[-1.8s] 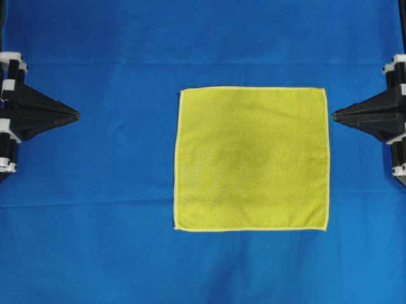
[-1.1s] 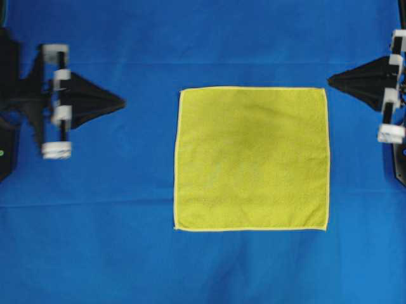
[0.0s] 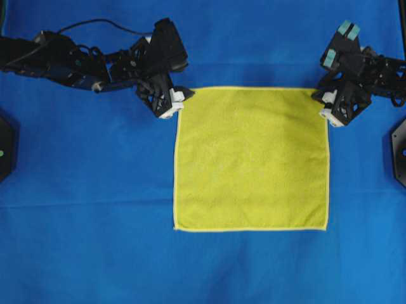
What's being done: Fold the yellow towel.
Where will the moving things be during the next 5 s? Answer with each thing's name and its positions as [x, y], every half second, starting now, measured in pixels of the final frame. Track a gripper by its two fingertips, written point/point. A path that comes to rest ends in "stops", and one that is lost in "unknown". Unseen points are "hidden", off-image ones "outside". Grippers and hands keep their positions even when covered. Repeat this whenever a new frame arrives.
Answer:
yellow towel: [252, 159] [253, 155] [254, 152] [255, 150] [255, 167] [254, 181] [253, 185] stops
robot's left gripper: [190, 63]/[202, 92] [194, 85]/[195, 90] [196, 79]/[197, 84] [199, 80]/[200, 85] [196, 145]/[196, 151] [192, 196]/[192, 202] [192, 217]/[191, 222] [194, 205]/[189, 233] [199, 174]/[195, 205] [193, 137]/[194, 165] [188, 136]/[190, 163]
robot's right gripper: [309, 101]/[324, 77] [314, 93]/[319, 83] [312, 82]/[319, 72] [316, 79]/[323, 69] [316, 126]/[320, 115] [320, 180]/[322, 168] [322, 204]/[322, 192] [316, 210]/[316, 191] [317, 186]/[321, 151] [315, 166]/[325, 136] [313, 160]/[323, 132]

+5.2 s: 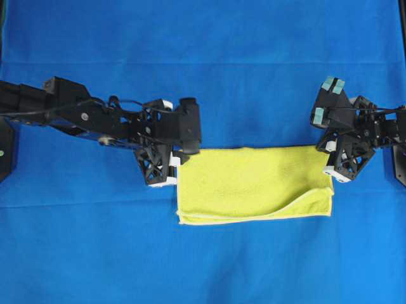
yellow towel: [254, 184] [252, 182] [252, 151] [252, 144] [265, 124] [249, 118] [267, 119] [284, 125] [260, 132] [239, 135] [233, 136]
robot's left gripper: [186, 144]/[187, 161] [185, 154]/[185, 159] [183, 144]/[183, 150] [182, 145]/[182, 151] [211, 186]/[210, 193] [252, 202]/[251, 209] [269, 205]/[268, 212] [299, 203]/[299, 209] [231, 202]/[231, 208] [219, 202]/[218, 207] [224, 186]/[222, 226]
robot's right gripper: [316, 152]/[321, 140] [316, 150]/[320, 140] [323, 129]/[328, 118] [323, 120]/[328, 109] [302, 65]/[309, 55] [256, 32]/[263, 22] [258, 31]/[265, 21] [295, 40]/[303, 31] [230, 51]/[236, 41] [220, 56]/[225, 45] [210, 71]/[223, 38]

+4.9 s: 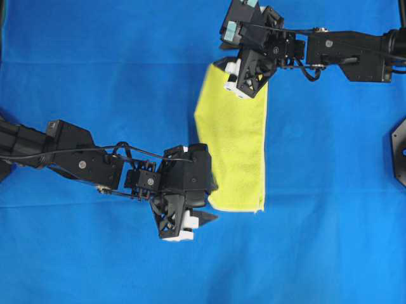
robot's left gripper: [224, 189]/[223, 222] [205, 170]/[203, 211] [147, 120]/[143, 165] [91, 98]/[88, 144] [88, 98]/[85, 143] [90, 87]/[89, 133] [137, 65]/[145, 104] [188, 45]/[201, 78] [202, 49]/[213, 73] [205, 60]/[208, 65] [206, 52]/[208, 58]
robot's right gripper: [210, 70]/[222, 38] [212, 73]/[223, 41] [259, 89]/[268, 53] [311, 110]/[318, 76] [312, 113]/[319, 79] [304, 97]/[313, 64] [274, 76]/[288, 49] [256, 80]/[269, 54] [251, 82]/[263, 59] [254, 76]/[259, 65] [257, 66]/[263, 55]

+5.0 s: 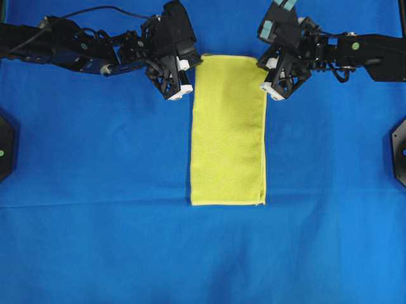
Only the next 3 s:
yellow towel: [228, 130] [228, 137] [228, 153] [228, 165] stops
robot's left gripper: [206, 52]/[208, 58] [208, 65]/[210, 70] [204, 143]/[204, 149] [201, 184]/[200, 190] [200, 184]/[199, 193] [202, 174]/[198, 202] [175, 168]/[168, 200]
robot's right gripper: [257, 66]/[263, 55] [254, 72]/[260, 61] [257, 133]/[261, 121] [260, 175]/[262, 161] [255, 181]/[257, 167] [248, 197]/[251, 162] [266, 196]/[266, 155]

